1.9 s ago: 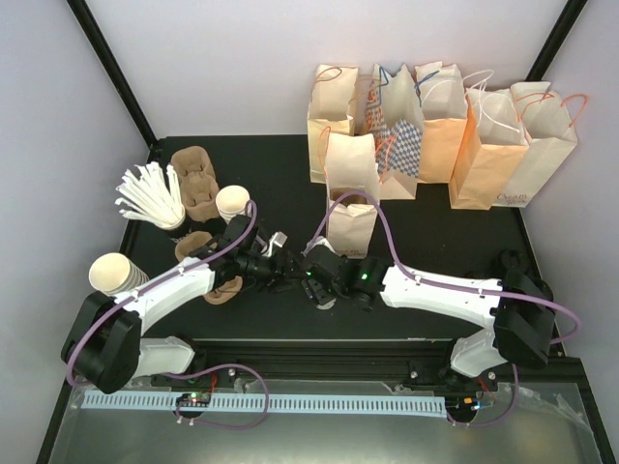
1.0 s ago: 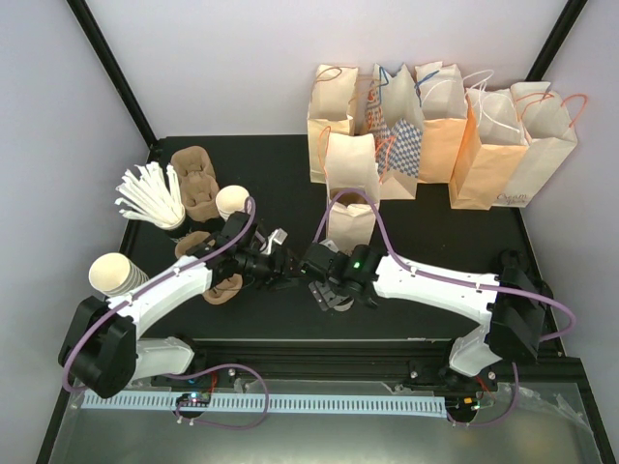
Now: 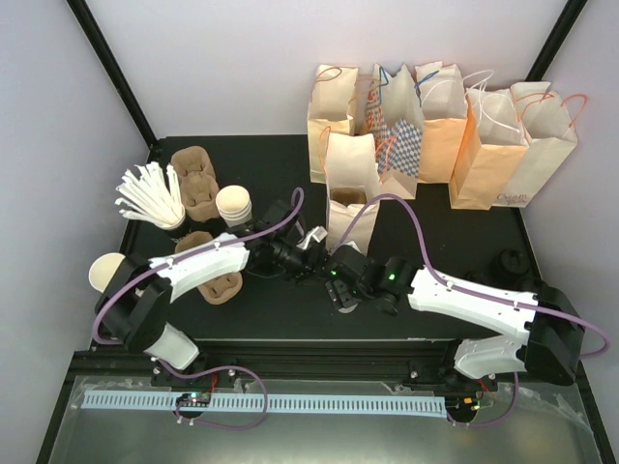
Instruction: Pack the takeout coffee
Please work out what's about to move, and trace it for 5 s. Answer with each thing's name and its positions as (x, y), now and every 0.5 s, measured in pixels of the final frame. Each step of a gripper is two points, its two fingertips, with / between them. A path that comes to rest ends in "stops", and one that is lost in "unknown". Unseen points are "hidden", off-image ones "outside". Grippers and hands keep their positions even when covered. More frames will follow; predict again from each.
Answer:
white coffee cup with black lid: (347, 294) (353, 294) (359, 294) (362, 293) (362, 292) (363, 292) (364, 292) stops
robot's left gripper: (327, 283)/(341, 276) (328, 289)/(342, 286) (329, 288)/(344, 286) (336, 284)/(351, 281) (336, 290)/(345, 287) (342, 294)/(349, 291) (345, 294)/(350, 291) (352, 279)/(358, 276) (351, 272)/(358, 268) (346, 274)/(352, 271) (347, 277)/(353, 275)
robot's right gripper: (330, 290)/(359, 277) (333, 294)/(365, 279) (338, 290)/(371, 276) (360, 282)/(388, 281) (372, 275)/(389, 279) (378, 274)/(390, 279) (375, 277)/(382, 280) (375, 285)/(386, 290) (374, 287)/(388, 295) (375, 277)/(386, 282) (377, 278)/(385, 282)

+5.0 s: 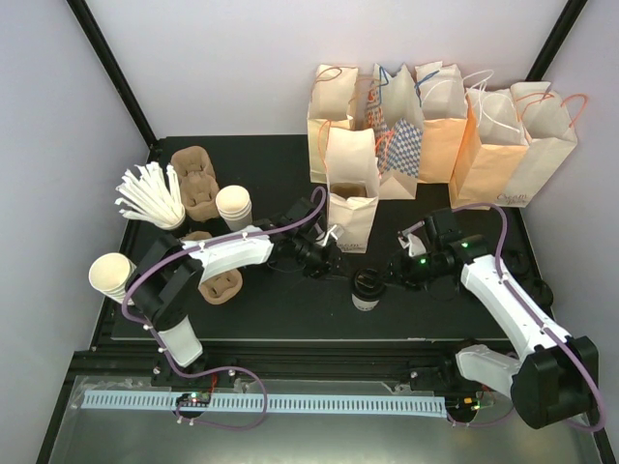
robot's left gripper: (347, 278)/(353, 276) (349, 279)/(353, 277) (348, 280)/(352, 278) (348, 282)/(351, 281) (348, 281)/(351, 280) (351, 273)/(356, 272) (347, 270)/(358, 267) (336, 279)/(345, 276) (346, 294)/(352, 290) (350, 293)/(354, 290) (352, 295)/(355, 293)
robot's right gripper: (377, 278)/(385, 282) (377, 281)/(383, 284) (376, 282)/(381, 285) (374, 282)/(379, 285) (374, 280)/(379, 283) (374, 281)/(381, 284) (375, 285)/(384, 290) (374, 269)/(385, 273) (374, 267)/(385, 269) (373, 271)/(382, 273) (374, 272)/(381, 273)

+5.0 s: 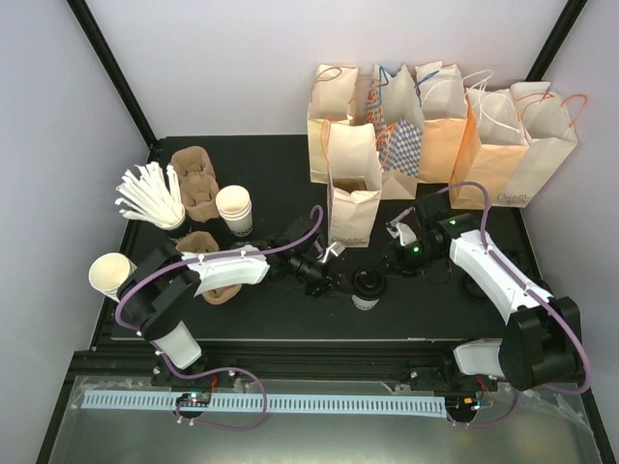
robot's left gripper: (352, 295)/(355, 293) (351, 295)/(353, 293) (352, 295)/(354, 294) (344, 280)/(348, 279) (341, 268)/(347, 265) (334, 272)/(342, 268) (337, 282)/(343, 279) (341, 281)/(345, 279) (342, 284)/(345, 282) (343, 284)/(345, 283) (342, 280)/(347, 278)
robot's right gripper: (374, 272)/(381, 273) (373, 273)/(380, 274) (371, 270)/(378, 272) (373, 273)/(381, 275) (375, 282)/(385, 286) (374, 272)/(385, 276) (370, 270)/(379, 273) (369, 270)/(377, 272) (369, 271)/(376, 273) (369, 274)/(375, 275) (369, 270)/(382, 272)

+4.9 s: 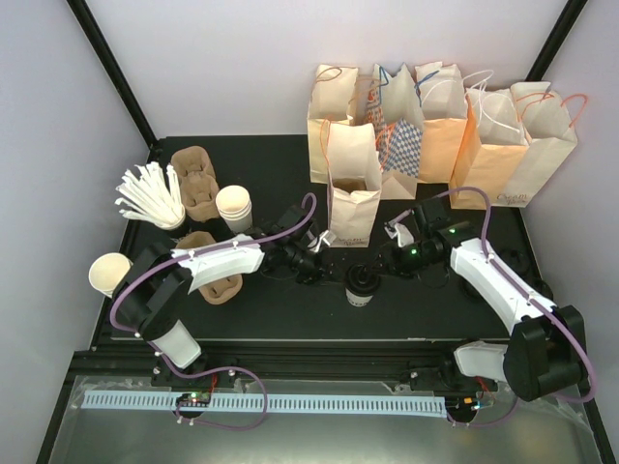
white coffee cup with black lid: (362, 284) (360, 284) (360, 284) (360, 284) (361, 275) (364, 251) (379, 220) (395, 186) (397, 167) (371, 188) (366, 207)
cream paper bag with orange handles: (354, 185) (354, 185) (354, 185) (354, 185) (354, 185) (354, 185) (353, 185) (348, 187) (336, 206) (343, 258) (341, 259)
brown cardboard cup carrier: (350, 195) (350, 195) (350, 195) (350, 195) (350, 195) (350, 195) (349, 196) (346, 199) (332, 219) hidden hidden
robot's left gripper: (341, 283)/(346, 281) (342, 268)/(349, 264) (299, 240)/(310, 236) (281, 234)/(294, 230) (276, 234)/(294, 229) (287, 201)/(314, 194) (316, 157)/(344, 150) (318, 173)/(331, 171) (320, 184)/(323, 184) (319, 222)/(321, 222) (319, 231)/(321, 231)
robot's right gripper: (367, 270)/(378, 273) (371, 264)/(394, 264) (342, 278)/(378, 269) (345, 282)/(377, 273) (346, 281)/(375, 273) (354, 256)/(383, 247) (381, 233)/(412, 225) (393, 200)/(427, 192) (393, 183)/(429, 173) (372, 198)/(404, 183) (365, 235)/(393, 221)

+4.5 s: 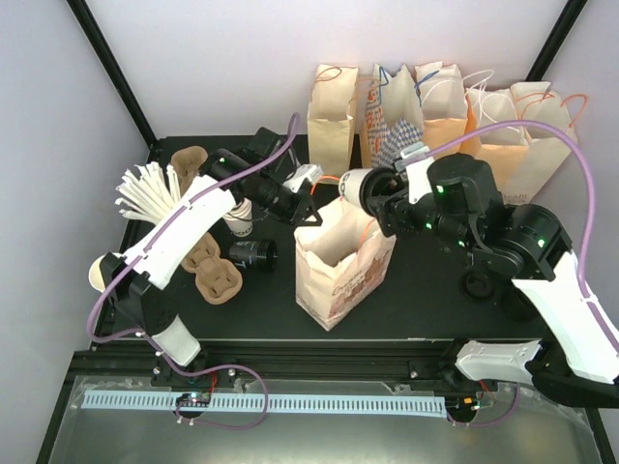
white coffee cup with black lid: (369, 189) (365, 208) (361, 226) (355, 234) (362, 243) (372, 253) (376, 259) (378, 261) (380, 262) (380, 263) (381, 258)
cream paper bag with orange handles: (343, 261) (341, 259) (339, 256) (340, 253) (344, 248) (350, 252) (358, 262) (364, 266) (366, 267) stops
brown cardboard cup carrier: hidden hidden (338, 274) (341, 267) (344, 257) (347, 258) (350, 266) (352, 266) (356, 261) (360, 263) (360, 258)
robot's left gripper: (319, 223)/(321, 223) (319, 231)/(321, 232) (319, 227)/(321, 228) (323, 222)/(326, 223) (328, 219)/(330, 220) (334, 222)/(336, 223) (335, 235)/(336, 236) (339, 239)/(348, 246) (306, 187)/(324, 186) (333, 214)/(349, 209) (351, 227)/(365, 221)
robot's right gripper: (369, 202)/(400, 187) (365, 236)/(394, 221) (363, 240)/(390, 225) (357, 241)/(384, 225) (352, 244)/(380, 229) (362, 263)/(389, 250) (368, 269)/(396, 260) (368, 268)/(396, 262) (369, 275)/(397, 269) (372, 274)/(399, 269) (373, 266)/(401, 261)

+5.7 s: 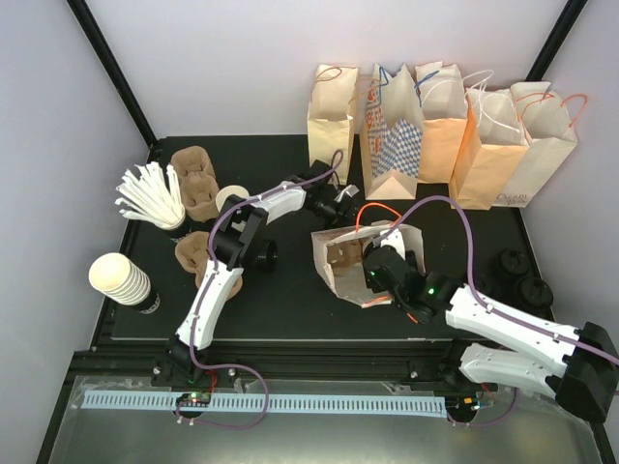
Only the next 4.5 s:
white coffee cup with black lid: (378, 254) (376, 256) (375, 256) (373, 252) (372, 247) (373, 243) (375, 239) (380, 238) (385, 240) (386, 241)
cream paper bag with orange handles: (368, 264) (367, 266) (367, 265) (365, 251) (365, 230) (365, 227) (365, 230) (370, 233) (376, 238) (378, 241)
robot's left gripper: (360, 234)/(370, 226) (361, 237)/(371, 229) (362, 238)/(371, 231) (365, 236)/(373, 228) (366, 233)/(374, 226) (363, 234)/(372, 227) (360, 236)/(370, 230) (355, 236)/(368, 228) (351, 224)/(366, 217) (336, 197)/(356, 194)
robot's right gripper: (368, 261)/(396, 255) (367, 261)/(394, 256) (365, 260)/(392, 254) (365, 254)/(391, 249) (364, 241)/(390, 238) (362, 231)/(388, 228) (362, 233)/(387, 228) (361, 225)/(397, 217) (363, 211)/(402, 205) (364, 194)/(404, 188)

